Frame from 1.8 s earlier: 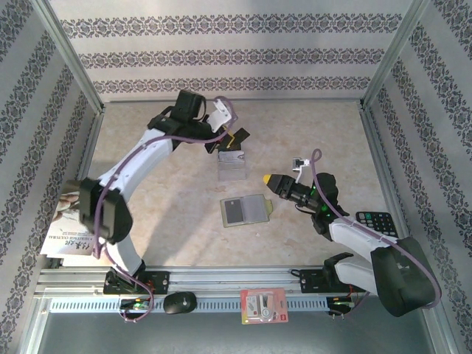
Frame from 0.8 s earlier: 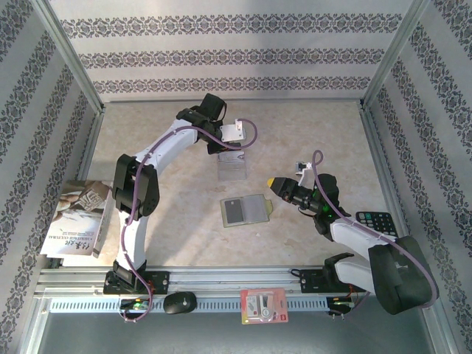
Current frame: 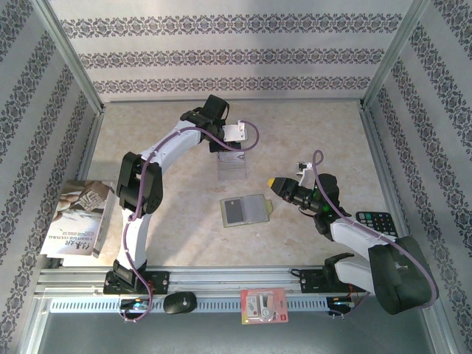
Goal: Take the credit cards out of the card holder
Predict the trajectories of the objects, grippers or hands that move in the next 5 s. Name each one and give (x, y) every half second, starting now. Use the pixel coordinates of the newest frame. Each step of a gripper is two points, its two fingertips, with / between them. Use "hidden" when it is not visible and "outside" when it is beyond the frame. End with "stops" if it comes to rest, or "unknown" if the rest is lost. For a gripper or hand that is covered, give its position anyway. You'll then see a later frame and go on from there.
robot's left gripper: (228, 143)/(228, 143) (229, 142)/(230, 150) (228, 118)/(231, 128) (195, 156)/(206, 159) (183, 188)/(193, 188) (187, 190)/(196, 191) (218, 204)/(223, 205) (228, 206)/(231, 207) (231, 208)/(233, 209) stops
robot's right gripper: (269, 181)/(271, 183) (269, 182)/(271, 183) (263, 184)/(267, 186) (234, 207)/(242, 203) (229, 217)/(235, 211) (233, 211)/(233, 211) (240, 205)/(240, 205) (242, 208)/(242, 208) (249, 207)/(249, 207) (259, 196)/(265, 196) (249, 207)/(252, 207)

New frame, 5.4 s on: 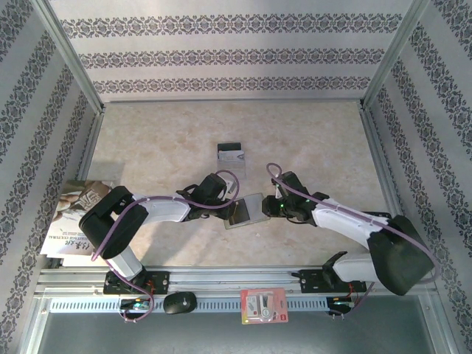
robot's right gripper: (264, 207)/(268, 208) (242, 202)/(245, 202) (246, 206)/(249, 207) (245, 207)/(247, 208) (248, 207)/(248, 207) (250, 207)/(252, 208) (248, 207)/(250, 208) (246, 207)/(248, 208) stops

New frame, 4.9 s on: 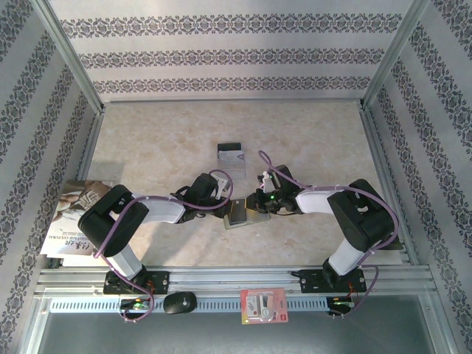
black credit card: (238, 210) (238, 210) (245, 210) (250, 209) (253, 209) (250, 206) (244, 179) (238, 152) (233, 144) (229, 148) (229, 148)
robot's left gripper: (230, 207)/(230, 207) (230, 207)/(230, 207) (230, 207)/(230, 207) (230, 207)/(230, 207) (230, 207)/(230, 207) (230, 207)/(230, 207) (224, 208)/(228, 209) (207, 191)/(223, 194) (185, 191)/(208, 192) (178, 190)/(202, 190) (178, 194)/(202, 193)
robot's right gripper: (245, 206)/(246, 207) (244, 207)/(245, 207) (250, 207)/(250, 207) (255, 205)/(255, 205) (259, 203)/(259, 203) (251, 207)/(253, 207) (255, 193)/(255, 193) (245, 150)/(245, 150) (234, 139)/(234, 139) (229, 138)/(229, 138) (228, 141)/(228, 141)

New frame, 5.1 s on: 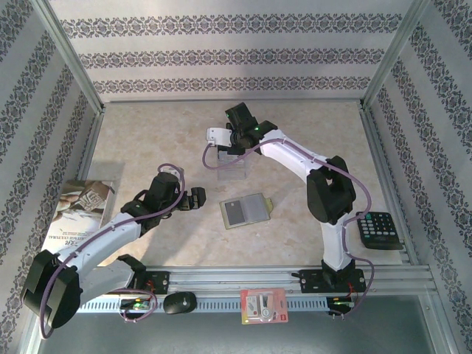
green card holder with clear sleeves: (246, 211) (246, 211) (246, 211) (246, 211) (246, 211) (246, 211) (246, 211) (246, 211) (237, 209) stops
robot's left gripper: (177, 194)/(202, 193) (177, 195)/(200, 194) (177, 195)/(201, 194) (177, 195)/(201, 194) (174, 193)/(196, 189) (172, 194)/(192, 188) (173, 197)/(192, 190) (176, 198)/(193, 193) (198, 207)/(208, 205) (210, 209)/(217, 209) (210, 210)/(217, 210)
robot's right gripper: (228, 141)/(228, 141) (228, 147)/(228, 147) (228, 148)/(228, 147) (226, 142)/(227, 136) (224, 133)/(230, 127) (232, 205)/(239, 200) (231, 218)/(237, 212) (232, 215)/(232, 215) (228, 209)/(228, 209) (229, 210)/(229, 210) (234, 210)/(234, 210)

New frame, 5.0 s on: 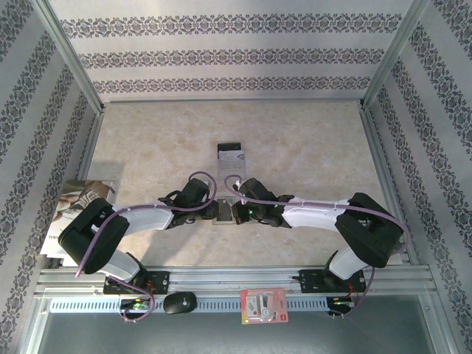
green card holder with clear sleeves: (236, 209) (236, 209) (245, 208) (251, 207) (252, 208) (252, 208) (247, 209) (240, 210) stops
robot's left gripper: (210, 210)/(217, 210) (211, 210)/(217, 210) (213, 211)/(221, 211) (233, 203)/(241, 204) (208, 210)/(220, 210) (197, 207)/(211, 207) (200, 208)/(213, 208) (204, 208)/(211, 208) (223, 203)/(225, 203) (225, 209)/(225, 209) (229, 204)/(229, 204)
robot's right gripper: (234, 210)/(234, 210) (247, 205)/(254, 204) (226, 199)/(231, 198) (252, 200)/(256, 199) (236, 213)/(243, 210) (236, 215)/(241, 212) (232, 213)/(232, 213) (230, 211)/(230, 211) (241, 207)/(241, 207) (252, 204)/(258, 205) (253, 200)/(261, 200)

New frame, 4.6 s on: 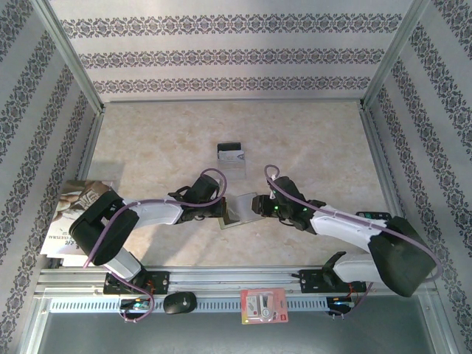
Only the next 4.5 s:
robot's left gripper: (225, 209)/(225, 209) (230, 202)/(230, 202) (254, 209)/(254, 209) (249, 205)/(251, 205) (221, 205)/(226, 206) (216, 212)/(222, 213) stops
robot's right gripper: (254, 204)/(260, 205) (253, 200)/(261, 200) (268, 198)/(275, 198) (266, 200)/(273, 200) (238, 211)/(242, 210) (239, 212)/(245, 211) (235, 203)/(241, 202) (235, 204)/(239, 203) (236, 206)/(239, 206) (234, 207)/(237, 207)

